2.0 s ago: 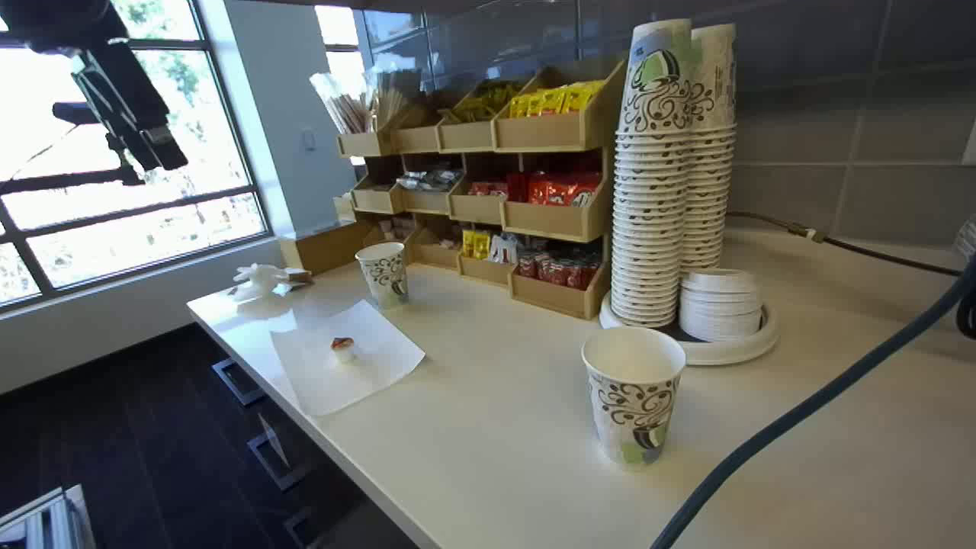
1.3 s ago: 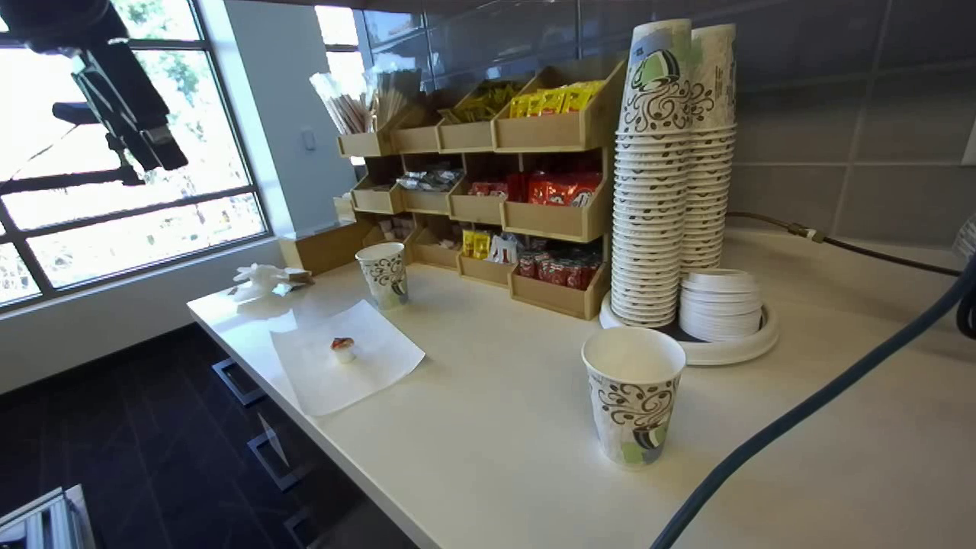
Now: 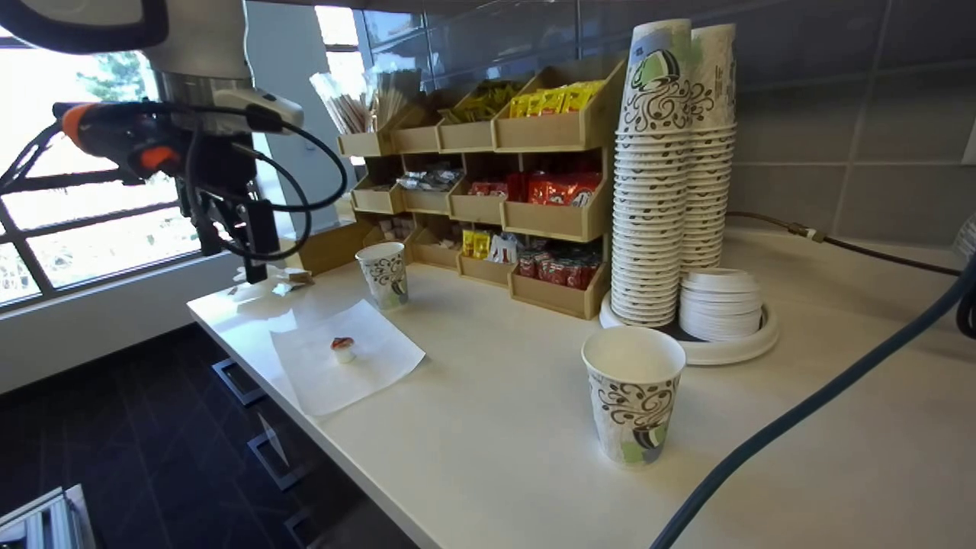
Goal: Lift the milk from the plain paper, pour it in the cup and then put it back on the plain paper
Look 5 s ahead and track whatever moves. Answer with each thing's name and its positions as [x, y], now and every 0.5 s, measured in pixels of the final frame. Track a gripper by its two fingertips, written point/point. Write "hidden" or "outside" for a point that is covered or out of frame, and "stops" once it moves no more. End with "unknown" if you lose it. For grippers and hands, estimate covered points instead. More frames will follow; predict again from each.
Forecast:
gripper: [257, 280]/[215, 255] [269, 301]/[229, 273] [272, 304]/[233, 276] [303, 324]/[262, 295] [333, 342]/[292, 312] [352, 349]/[313, 319] [356, 354]/[336, 338] [358, 358]/[344, 345] [356, 350]/[352, 346] [354, 346]/[353, 346] [345, 331]/[344, 331]

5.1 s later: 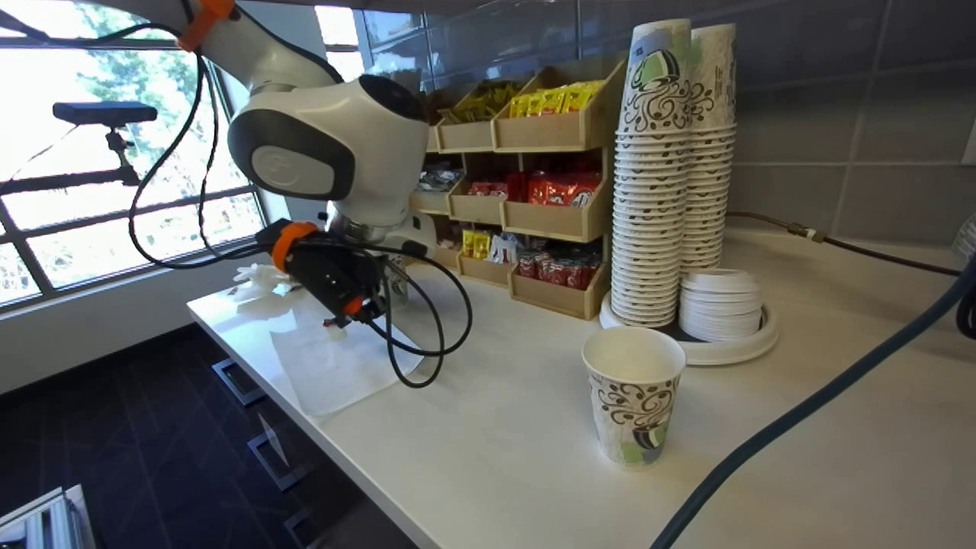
small white milk creamer cup: [336, 328] [330, 302] [337, 293] [346, 266] [357, 232] [358, 218] [357, 214] [365, 218] [373, 223] [376, 226] [380, 229]
gripper: [343, 327]/[342, 326] [338, 300]/[337, 299] [341, 297]/[340, 296] [357, 258]/[357, 257] [365, 223]/[364, 223] [364, 208]/[364, 208] [362, 207]/[361, 206] [366, 209]/[365, 208] [379, 216]/[378, 216] [375, 219]/[374, 218] [383, 220]/[382, 220]

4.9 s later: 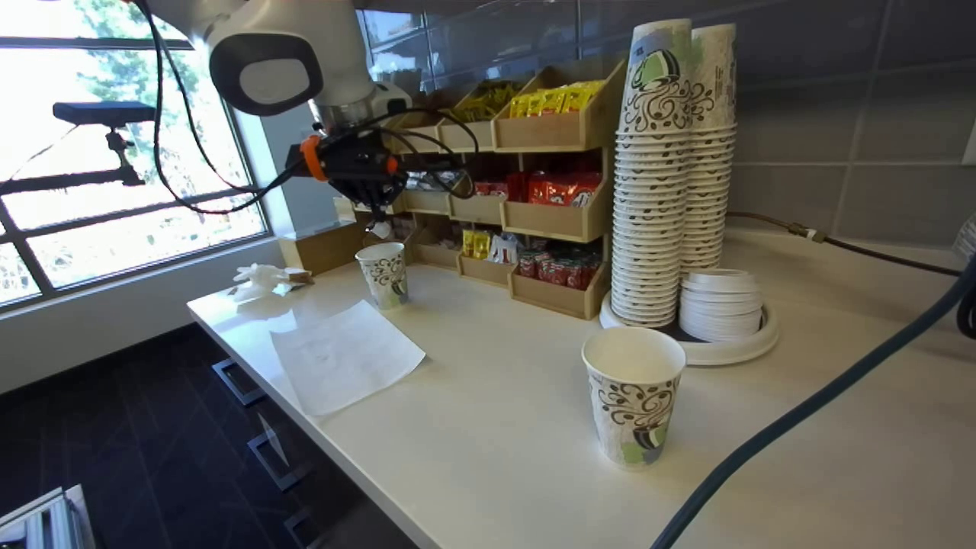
small white milk creamer cup: [380, 229] [384, 229] [389, 229] [382, 224] [375, 224] [379, 220] [382, 217] [387, 212] [390, 209] stops
gripper: [382, 220]/[381, 220] [389, 222]/[388, 222] [390, 219]/[389, 219] [382, 214]/[381, 214] [374, 215]/[373, 215] [377, 209]/[376, 210] [380, 207]/[379, 207] [384, 202]/[383, 202] [388, 199]/[387, 199] stops

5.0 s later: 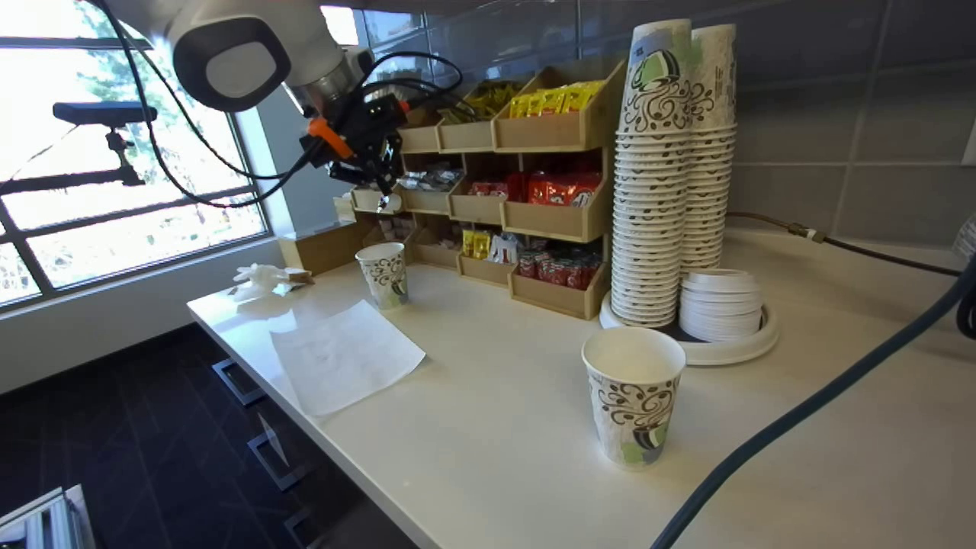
small white milk creamer cup: [392, 203] [392, 202] [390, 204] [386, 209] [382, 213] [377, 218] [371, 225] [356, 241] [344, 264] [343, 267] [354, 297]
gripper: [388, 192]/[387, 192] [387, 191]/[387, 191] [387, 195]/[386, 195] [383, 201]/[382, 201] [381, 202]/[380, 203] [378, 207]/[377, 207] [374, 214]/[373, 214] [359, 229]/[358, 229] [351, 259]/[350, 259] [351, 258]/[350, 258] [360, 291]/[359, 291]

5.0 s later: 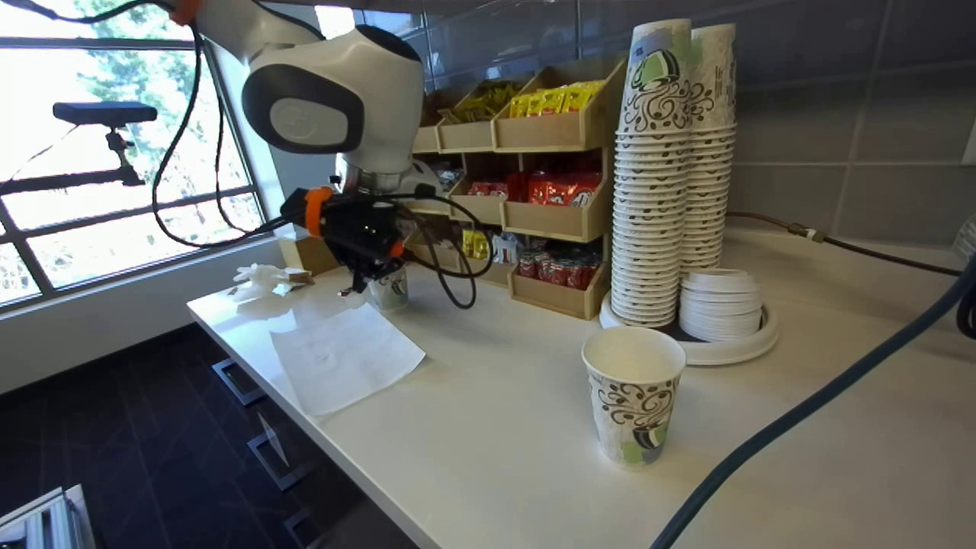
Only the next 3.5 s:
small white milk creamer cup: [354, 297] [350, 321] [345, 331] [343, 334] stops
gripper: [360, 291]/[359, 291] [359, 316]/[358, 315] [353, 326]/[352, 325] [351, 329]/[350, 328] [362, 336]/[341, 321] [380, 331]/[338, 302] [397, 304]/[349, 280] [402, 265]/[349, 246]

